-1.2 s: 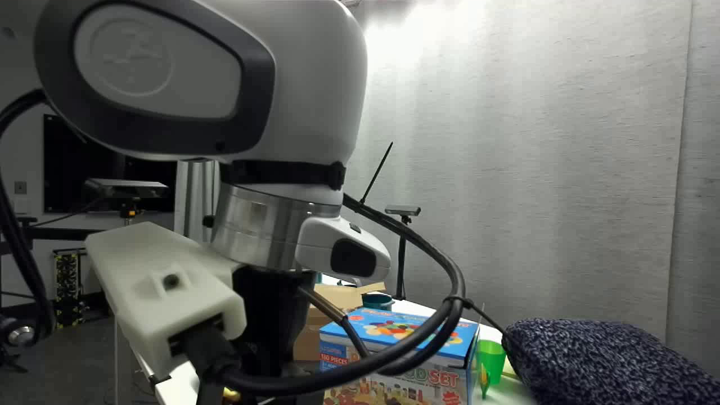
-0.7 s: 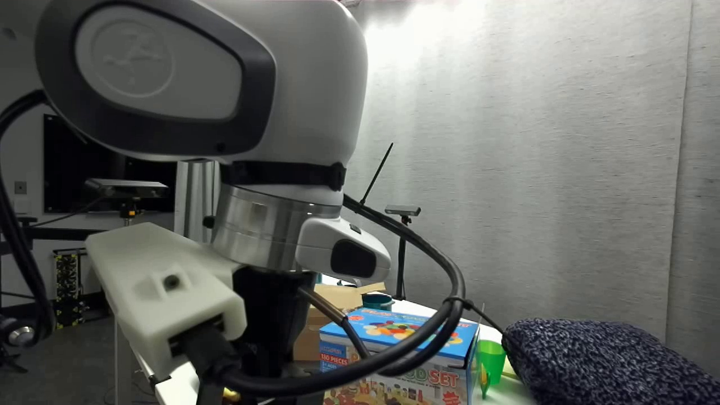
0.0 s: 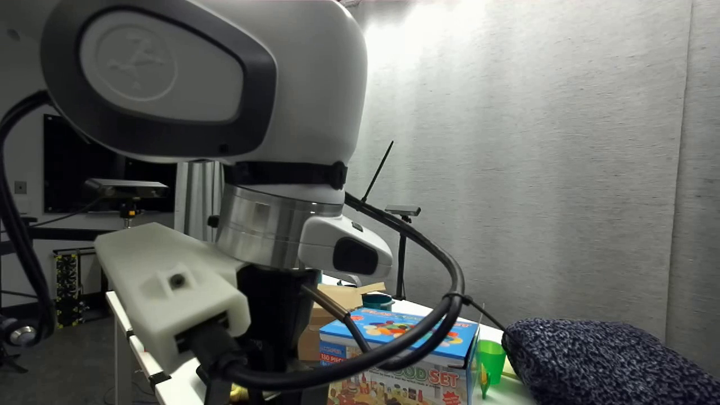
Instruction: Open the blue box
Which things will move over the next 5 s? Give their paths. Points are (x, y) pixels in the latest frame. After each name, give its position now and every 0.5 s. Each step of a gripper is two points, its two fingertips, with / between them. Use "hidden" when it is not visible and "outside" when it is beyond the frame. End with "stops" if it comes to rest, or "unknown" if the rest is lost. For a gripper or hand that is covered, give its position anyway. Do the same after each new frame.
blue play food set box: (397, 362) (397, 362) (397, 362) (397, 362) (397, 362) (397, 362) (397, 362) (397, 362) (397, 362) (396, 356) (398, 347)
gripper: outside (348, 404)/(312, 352) (383, 387)/(353, 346) (392, 392)/(363, 349) (411, 399)/(385, 354) (411, 388)/(389, 352) (415, 379)/(407, 366) (404, 363)/(403, 362) (400, 357)/(400, 356) (400, 325)/(400, 325) (409, 296)/(409, 296)

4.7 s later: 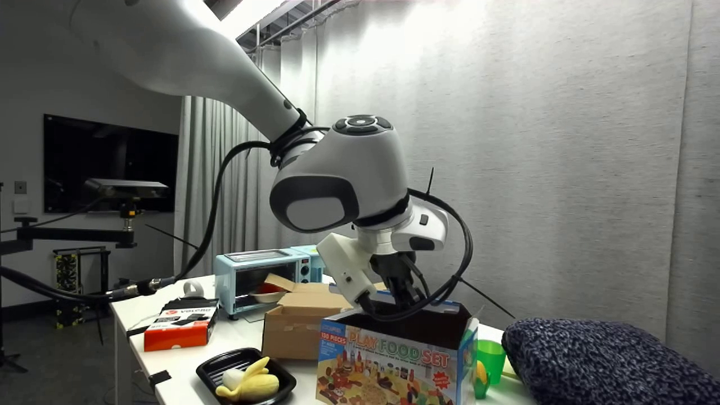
blue play food set box: (396, 353) (399, 342) (398, 332) (398, 332) (398, 332) (398, 332) (398, 332) (398, 333) (397, 340) (395, 353) (397, 344)
gripper: (403, 311)/(403, 310) (416, 281)/(416, 281) (419, 249)/(419, 249) (416, 255)/(416, 255) (420, 280)/(420, 280) (419, 278)/(419, 278) (418, 279)/(418, 279) (414, 266)/(414, 266) (426, 284)/(426, 284) (423, 309)/(422, 309) (418, 291)/(418, 291)

